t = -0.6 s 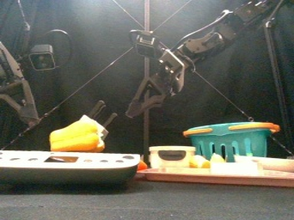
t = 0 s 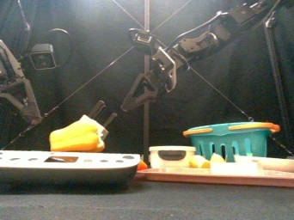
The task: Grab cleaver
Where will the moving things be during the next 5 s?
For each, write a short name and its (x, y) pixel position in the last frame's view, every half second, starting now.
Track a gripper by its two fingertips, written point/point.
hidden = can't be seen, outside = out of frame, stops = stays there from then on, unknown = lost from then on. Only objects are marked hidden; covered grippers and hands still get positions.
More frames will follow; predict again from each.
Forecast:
robot's left gripper: (43, 114)/(43, 114) (49, 110)/(49, 110) (60, 103)/(56, 95) (60, 105)/(55, 96) (59, 105)/(55, 97) (59, 106)/(54, 97) (59, 105)/(55, 97) (58, 106)/(54, 97) (58, 106)/(54, 98) (57, 108)/(53, 100) (57, 108)/(53, 100)
robot's right gripper: (121, 104)/(121, 104) (117, 98)/(117, 98) (104, 91)/(107, 93) (92, 88)/(101, 94) (95, 91)/(104, 96) (96, 96)/(105, 101) (101, 91)/(109, 98) (104, 94)/(113, 103) (107, 93)/(116, 103) (103, 87)/(110, 96) (99, 91)/(105, 96)

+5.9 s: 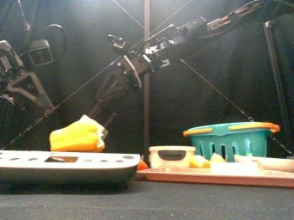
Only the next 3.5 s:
cleaver with black handle: (85, 129) (85, 129) (85, 129) (85, 129) (89, 124) (99, 113) (112, 100) (120, 92)
robot's right gripper: (94, 93)/(100, 97) (90, 100)/(97, 103) (92, 101)/(97, 104) (93, 102)/(96, 103) (97, 95)/(99, 96) (108, 82)/(110, 84) (122, 71)/(124, 73) (135, 61)/(137, 64)

